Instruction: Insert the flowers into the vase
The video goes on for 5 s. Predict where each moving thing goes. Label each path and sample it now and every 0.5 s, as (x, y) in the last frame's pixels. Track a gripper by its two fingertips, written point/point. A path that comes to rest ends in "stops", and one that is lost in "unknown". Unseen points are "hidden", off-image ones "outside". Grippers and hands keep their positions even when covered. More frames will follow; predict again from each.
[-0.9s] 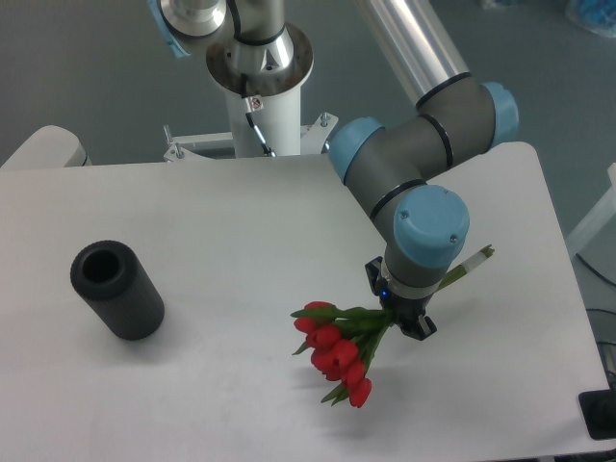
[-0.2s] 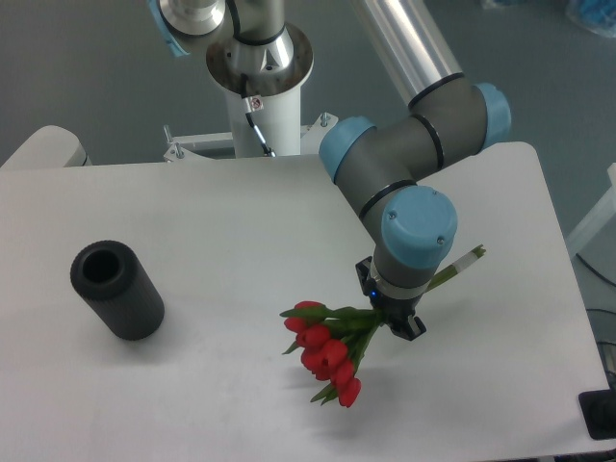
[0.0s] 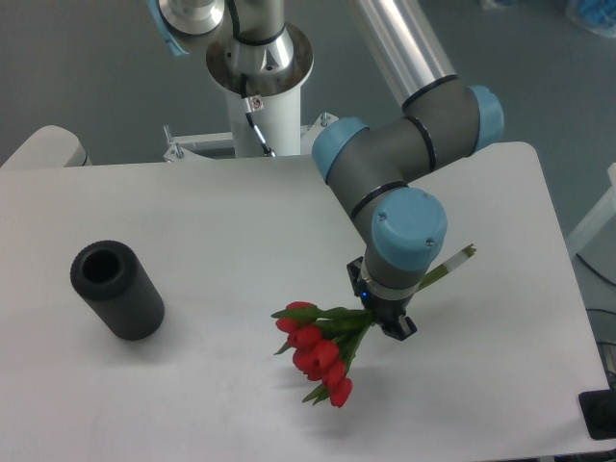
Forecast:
red tulip bouquet: (349, 335) (294, 352) (223, 375) (178, 368) (150, 331) (125, 272) (89, 226) (62, 216) (46, 214) (51, 214) (58, 214)
gripper: (372, 316)/(372, 316) (319, 331)/(319, 331) (249, 357)/(249, 357) (198, 360)/(198, 360) (161, 343)/(161, 343) (124, 293)/(123, 292) (93, 253)/(92, 250) (48, 243)/(47, 240) (45, 245)/(43, 241) (53, 247)/(51, 243) (64, 249)/(62, 243)

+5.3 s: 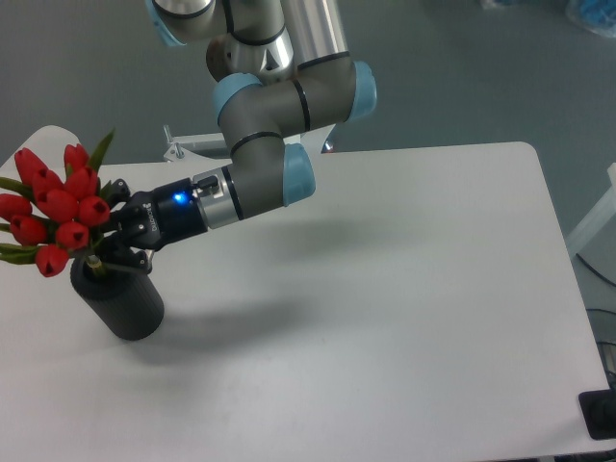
red tulip bouquet: (62, 214) (64, 221) (68, 227) (74, 240) (72, 252) (65, 252) (61, 246) stops
gripper: (68, 252)/(67, 244) (73, 261)/(71, 251) (77, 266)/(74, 254) (88, 281)/(79, 239) (103, 287)/(89, 232) (118, 290)/(102, 235) (143, 292)/(123, 238) (183, 298)/(158, 246) (253, 318)/(219, 269) (392, 334)/(349, 295) (407, 344)/(370, 303)

